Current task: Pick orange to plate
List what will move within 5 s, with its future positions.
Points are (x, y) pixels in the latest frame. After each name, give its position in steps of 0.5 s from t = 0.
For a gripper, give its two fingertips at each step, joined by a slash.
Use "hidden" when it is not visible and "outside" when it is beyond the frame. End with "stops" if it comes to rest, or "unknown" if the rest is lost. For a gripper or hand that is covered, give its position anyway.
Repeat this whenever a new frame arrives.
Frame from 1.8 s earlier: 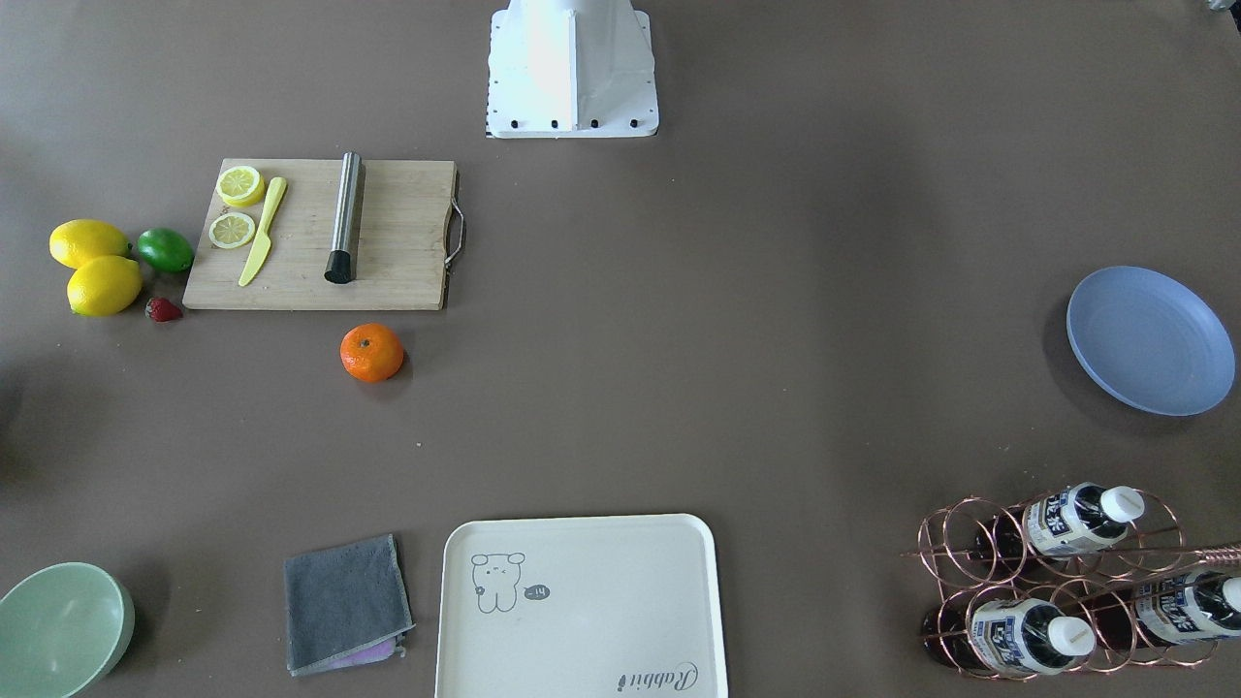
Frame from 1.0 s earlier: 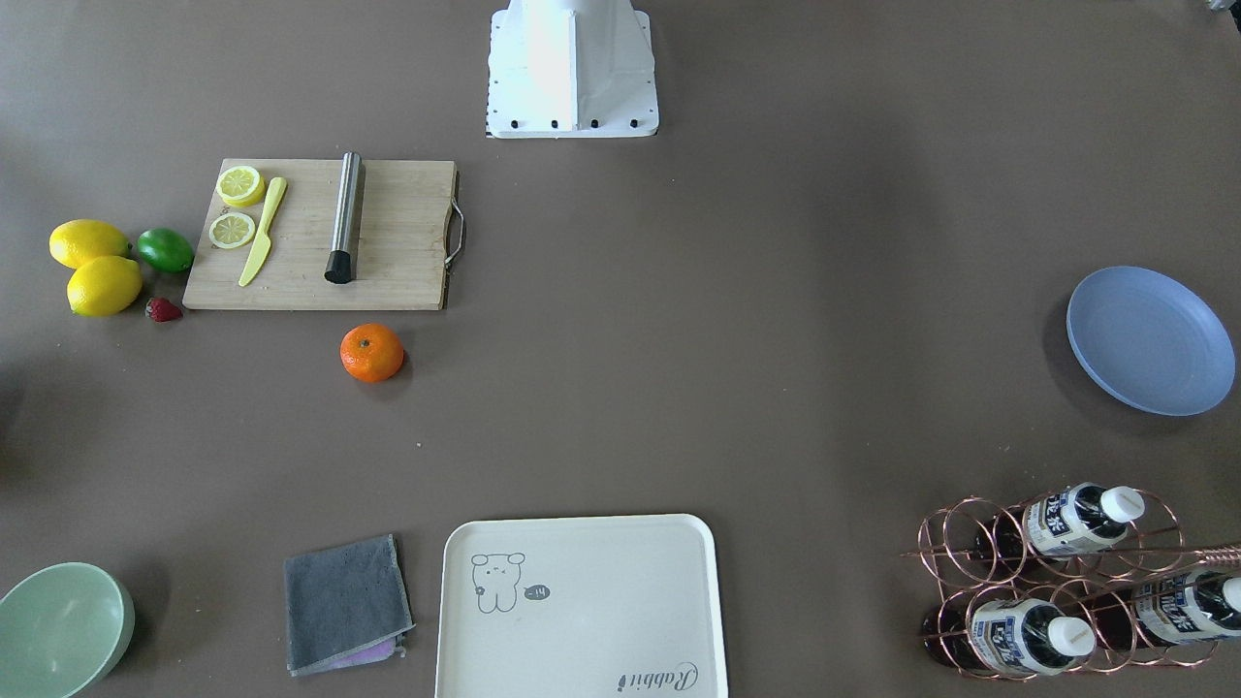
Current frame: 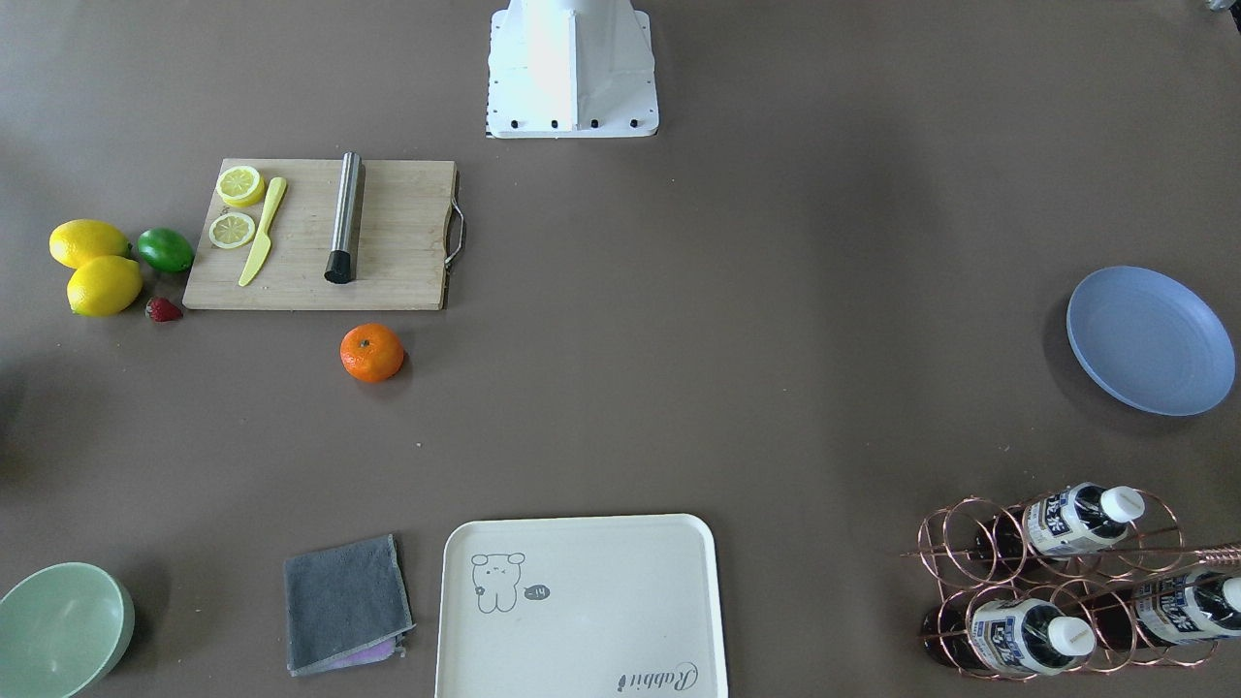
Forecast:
blue plate: (1150, 339) (1150, 339) (1150, 339) (1150, 339) (1150, 339) (1150, 339) (1134, 341) (1095, 343) (997, 331) (826, 301) (654, 270)
robot's left gripper: outside outside outside outside/(1221, 313) outside/(1192, 330) (1234, 345)/(1180, 333) (1208, 344)/(1193, 341) (1180, 345)/(1175, 344) (1074, 331)/(1071, 331) (857, 291)/(855, 291) (683, 253)/(681, 253)
robot's right gripper: outside outside outside outside outside outside outside outside outside (85, 297)/outside (257, 308)/(175, 326)

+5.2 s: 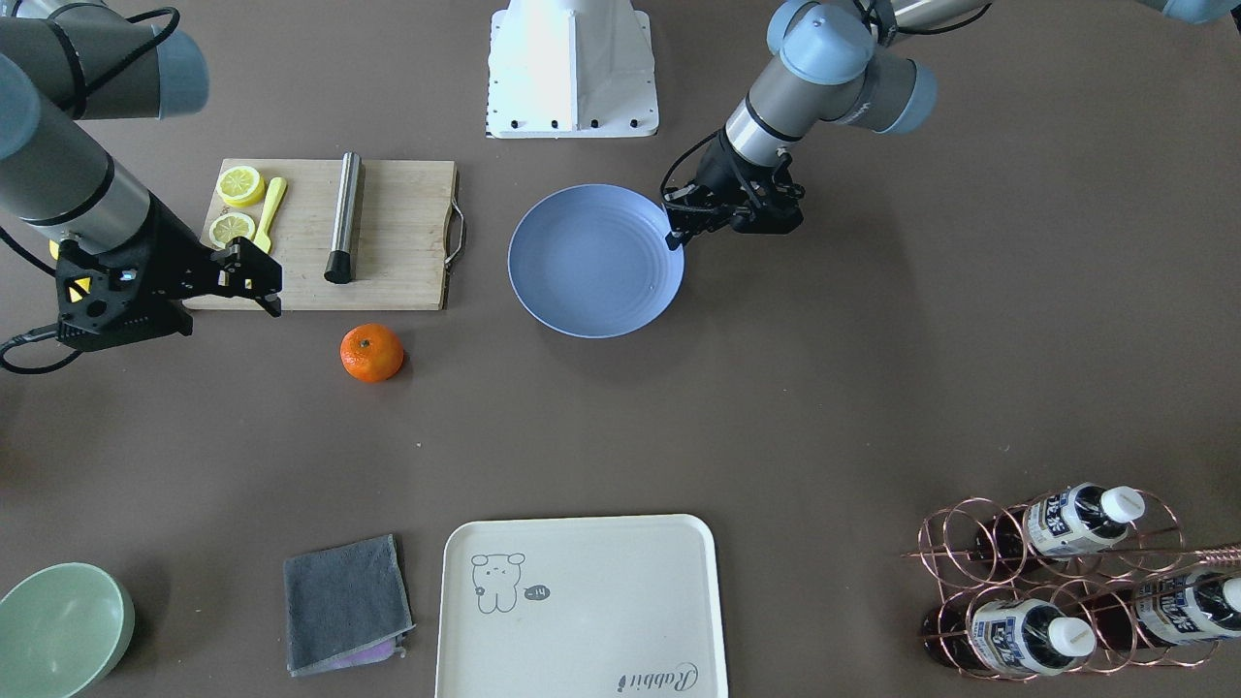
blue plate: (595, 260) (587, 250) (579, 240) (572, 233) stops
orange: (372, 353) (372, 353) (372, 353) (381, 348) (425, 325) (470, 301) (511, 279) (531, 259) (551, 240) (570, 221) (570, 221)
robot's left gripper: (660, 240)/(658, 240) (651, 229)/(648, 229) (646, 223)/(643, 223) (668, 224)/(621, 221) (671, 223)/(619, 219) (681, 221)/(627, 217) (775, 250)/(718, 240) (821, 264)/(763, 253) (824, 265)/(766, 254) (824, 266)/(766, 255) (905, 299)/(841, 288)
robot's right gripper: (296, 308)/(216, 325) (352, 309)/(274, 324) (377, 327)/(302, 341) (401, 342)/(330, 356) (405, 340)/(339, 351) (427, 335)/(374, 345) (545, 262)/(494, 268) (598, 213)/(550, 218) (595, 215)/(548, 218) (596, 216)/(542, 220) (501, 249)/(430, 253)

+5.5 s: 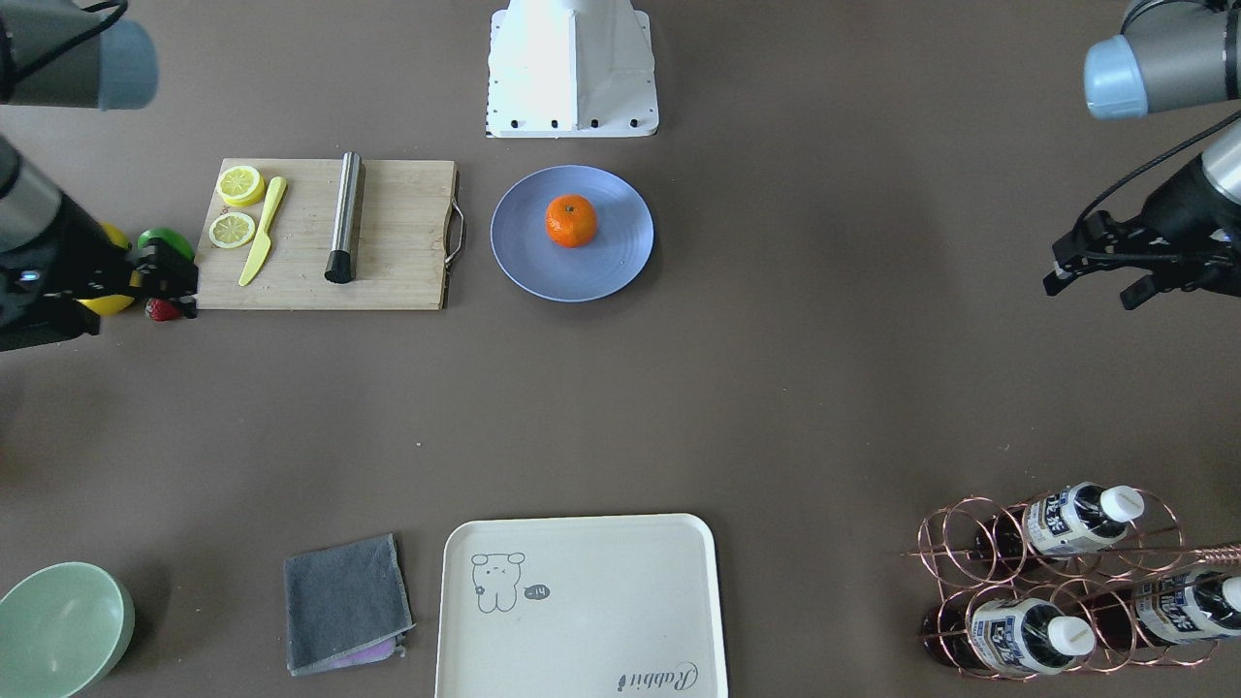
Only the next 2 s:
robot's left gripper: (1115, 307)/(1043, 293) outside/(1184, 258) outside outside outside
robot's right gripper: (192, 309)/(104, 325) outside outside outside outside

